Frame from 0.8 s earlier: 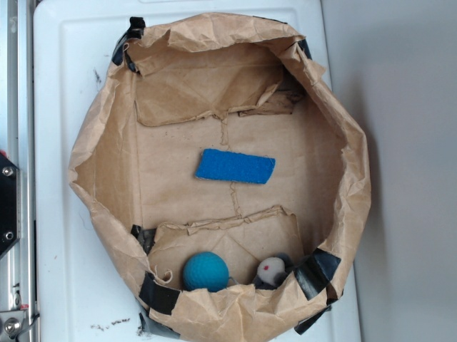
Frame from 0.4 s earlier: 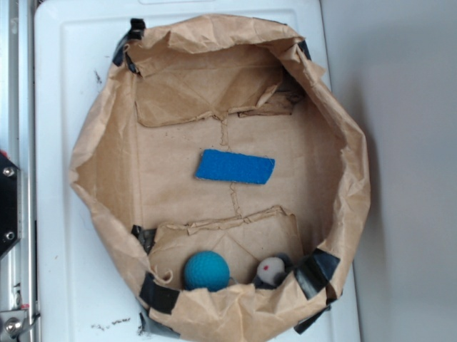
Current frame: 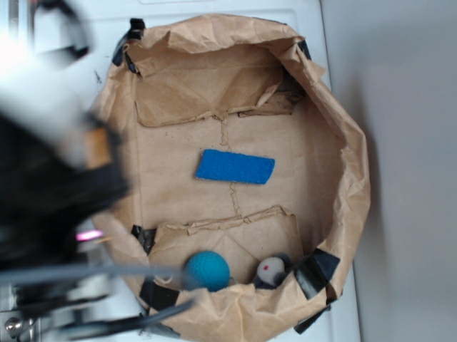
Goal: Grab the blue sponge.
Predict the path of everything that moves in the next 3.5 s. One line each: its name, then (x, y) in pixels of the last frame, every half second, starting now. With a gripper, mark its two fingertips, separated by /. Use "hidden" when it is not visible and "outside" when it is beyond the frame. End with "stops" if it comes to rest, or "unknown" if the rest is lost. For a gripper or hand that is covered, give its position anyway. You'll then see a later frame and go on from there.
blue sponge: (235, 167) hidden hidden (235, 167) (235, 167) (233, 162) (225, 137) (218, 118)
black robot gripper: (75, 264)/(75, 167) (151, 248)/(154, 150) (227, 232)/(232, 132) (234, 208)/(238, 128) (236, 197)/(239, 132) (234, 188)/(238, 136) (227, 165)/(231, 113) (222, 146)/(225, 94)

